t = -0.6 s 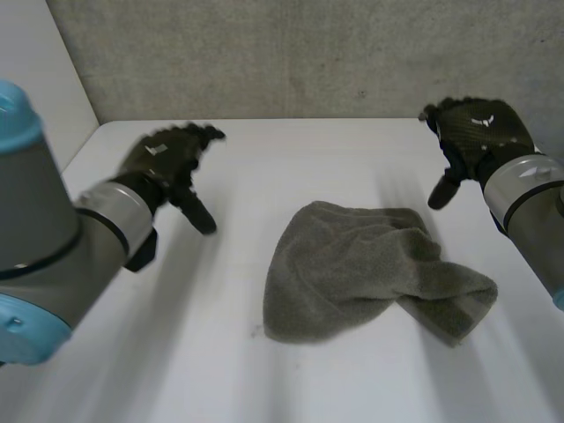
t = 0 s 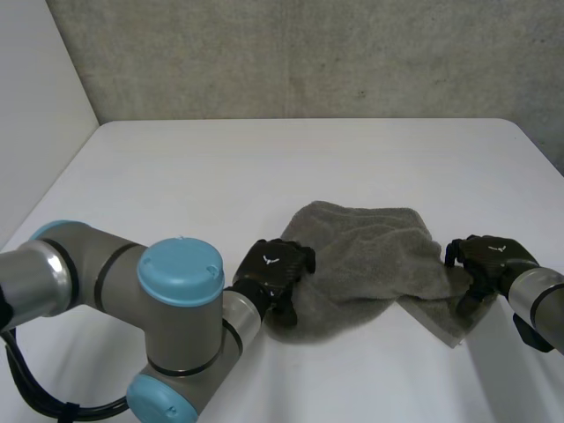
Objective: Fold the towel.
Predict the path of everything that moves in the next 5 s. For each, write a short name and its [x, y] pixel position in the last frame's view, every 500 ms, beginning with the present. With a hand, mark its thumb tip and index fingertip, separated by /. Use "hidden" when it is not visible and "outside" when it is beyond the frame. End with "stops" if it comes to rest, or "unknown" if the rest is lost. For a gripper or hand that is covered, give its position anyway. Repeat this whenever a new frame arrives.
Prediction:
grey towel: [366, 270] [319, 241] [273, 211] [278, 185] [313, 211] [315, 232] [317, 252] [306, 229] [286, 178] [281, 252] [280, 273]
left robot hand: [289, 323]/[311, 269] [230, 212]/[252, 167] [172, 101]/[192, 66] [209, 143]/[219, 119] [269, 216]/[281, 189] [253, 237]/[264, 197] [236, 258]/[247, 205] [209, 215]/[219, 166] [174, 129]/[185, 95] [181, 221]/[187, 171] [186, 256]/[191, 175]
right robot hand: [463, 312]/[449, 264] [431, 221]/[416, 184] [398, 130]/[382, 104] [355, 104]/[341, 78] [374, 164]/[364, 144] [359, 233]/[345, 194] [344, 302]/[326, 245] [370, 247]/[348, 194] [421, 109]/[397, 75] [363, 212]/[344, 155] [396, 283]/[369, 214]

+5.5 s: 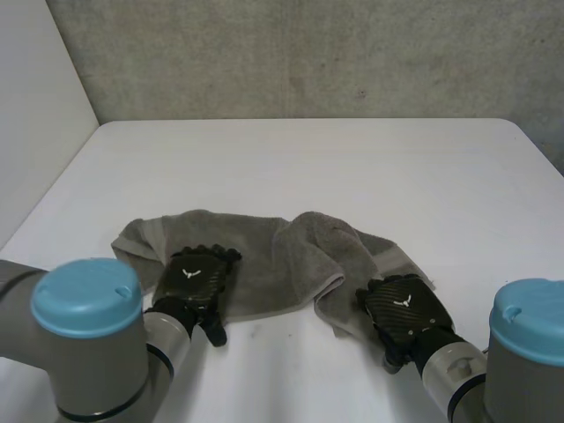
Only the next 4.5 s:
grey towel: [280, 273] [279, 268] [279, 266] [279, 269] [279, 269] [279, 268] [283, 266] [286, 264] [313, 245] [323, 249]
left robot hand: [219, 342]/[239, 257] [219, 342]/[236, 271] [219, 314]/[231, 287] [157, 213]/[170, 190] [199, 298]/[219, 235] [217, 331]/[237, 262] [222, 334]/[240, 272] [218, 328]/[233, 286] [176, 260]/[189, 236] [147, 215]/[161, 197]
right robot hand: [390, 368]/[360, 298] [403, 330]/[375, 271] [423, 306]/[396, 248] [495, 182]/[471, 137] [454, 279]/[430, 209] [431, 322]/[409, 270] [454, 284]/[434, 253] [466, 272]/[449, 241] [500, 223]/[479, 190] [501, 184]/[476, 156]

